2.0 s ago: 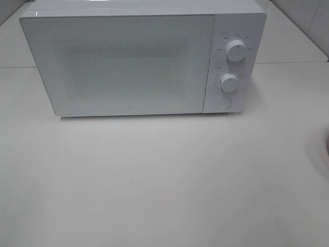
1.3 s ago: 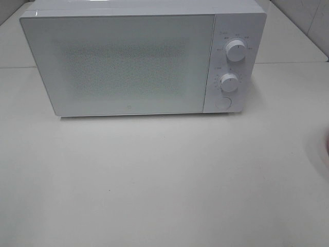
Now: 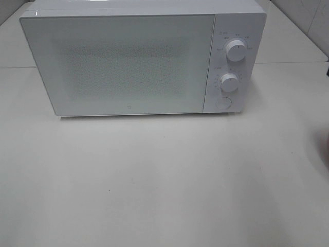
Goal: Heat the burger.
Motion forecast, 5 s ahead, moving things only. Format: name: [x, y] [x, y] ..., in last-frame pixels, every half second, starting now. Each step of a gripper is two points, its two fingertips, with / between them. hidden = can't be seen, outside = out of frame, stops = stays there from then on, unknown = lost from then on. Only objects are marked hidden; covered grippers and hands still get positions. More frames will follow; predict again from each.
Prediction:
black robot gripper: outside [310, 70]/[289, 96] [285, 85]/[271, 108] [254, 104]/[248, 122] [240, 106]/[235, 116] [226, 108]/[223, 110] [225, 106]/[222, 108] [224, 104]/[222, 107] [223, 103]/[221, 105] stops

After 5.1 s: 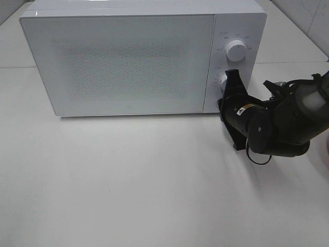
white microwave door: [123, 66] [123, 66] [123, 66] [123, 66] [123, 66] [110, 85] [91, 110] [79, 117] stops
black robot gripper: [222, 101]/[220, 103] [221, 101]/[218, 104] [221, 101]/[218, 103] [221, 101]/[218, 103] [221, 100]/[218, 103] [221, 100]/[218, 102] [221, 100]/[219, 102] [221, 99]/[219, 101] [221, 100]/[219, 102] [225, 101]/[223, 104] [235, 108]/[233, 111]

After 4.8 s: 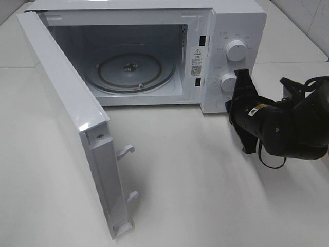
black robot gripper: [229, 102]/[227, 105] [244, 116]/[242, 120] [260, 130]/[258, 136] [280, 137]/[273, 143] [302, 143]/[288, 148] [324, 148]/[304, 153] [328, 154]/[314, 162] [328, 160]/[312, 168] [328, 162]/[314, 170] [328, 161]/[322, 168] [328, 161]/[328, 166]

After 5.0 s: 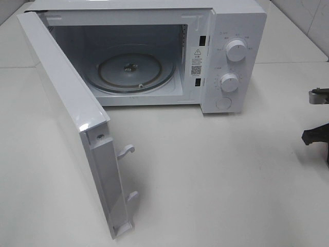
pink plate: hidden hidden hidden [310, 157] [287, 157] [254, 152] [226, 149] [200, 141] [176, 126] [162, 110] [155, 100]
burger: hidden hidden hidden hidden [273, 131] [256, 125] [219, 123] [189, 116] [167, 101] [154, 85] [148, 76]
black robot gripper: [328, 161]/[328, 166] [328, 161]/[328, 167] [328, 162]/[328, 168] [315, 166]/[314, 172] [291, 166]/[289, 173] [265, 163]/[264, 170] [247, 158]/[246, 166] [228, 150]/[227, 157] [206, 135]/[205, 142] [190, 117]/[189, 124] [180, 106]/[180, 112]

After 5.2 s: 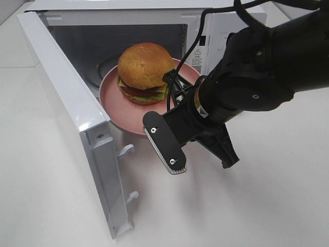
pink plate: [152, 97] [149, 90] [139, 80] [133, 77] [126, 73] [121, 70] [125, 69] [125, 69] [122, 66] [127, 64] [136, 64]
burger: [145, 73] [144, 68] [136, 58] [130, 56] [123, 52] [118, 51] [121, 51] [121, 51] [118, 47] [123, 45] [132, 46]
black robot gripper: [177, 102]/[176, 109] [170, 95]/[169, 101] [157, 86]/[156, 92] [149, 82]/[148, 88] [140, 78]/[139, 83] [132, 75]/[132, 81] [135, 73]/[134, 79] [135, 73]/[135, 79] [132, 71]/[132, 76] [136, 69]/[136, 75] [143, 69]/[143, 75]

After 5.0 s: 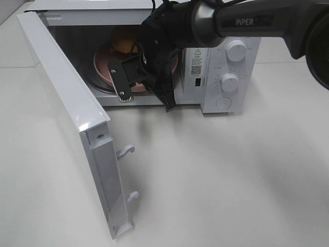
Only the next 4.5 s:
pink plate: [136, 64] [134, 65] [132, 64] [130, 63] [130, 65] [130, 68] stops
black robot gripper: [143, 69]/[143, 75] [142, 70]/[141, 75] [140, 68]/[139, 74] [138, 68]/[137, 74] [137, 69]/[137, 75] [137, 66]/[138, 80] [136, 60]/[141, 86] [136, 54]/[144, 93] [137, 55]/[145, 95] [145, 58]/[153, 100]

